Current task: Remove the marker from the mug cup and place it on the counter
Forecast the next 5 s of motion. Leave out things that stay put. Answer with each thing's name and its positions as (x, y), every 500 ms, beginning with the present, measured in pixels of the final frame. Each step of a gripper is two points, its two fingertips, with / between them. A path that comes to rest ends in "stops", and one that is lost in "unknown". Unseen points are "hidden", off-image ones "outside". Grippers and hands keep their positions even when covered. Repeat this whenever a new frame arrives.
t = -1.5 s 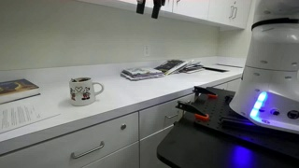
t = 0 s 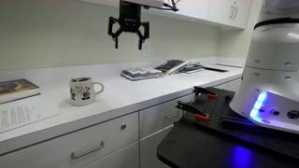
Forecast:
orange and black marker: (79, 87) (79, 87) (79, 87) (79, 87) (79, 87) (79, 87) (79, 84) (78, 77) (91, 61) (122, 64) (128, 75)
gripper: (138, 49)/(117, 48) (121, 63)/(103, 61) (94, 73)/(87, 72) (84, 77)/(79, 75) (82, 79)/(78, 77) (81, 85)/(77, 83) (78, 88)/(76, 87) (72, 74)/(70, 73) (85, 57)/(83, 56) (122, 64)/(119, 63) (133, 72)/(129, 72)

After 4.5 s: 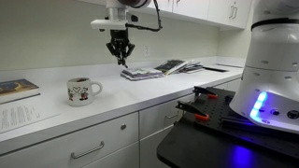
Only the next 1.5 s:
orange and black marker: (124, 64) (129, 75) (130, 82) (130, 87)
gripper: (123, 65)/(120, 64) (133, 71)/(129, 72) (134, 66)/(123, 67) (138, 64)/(120, 64)

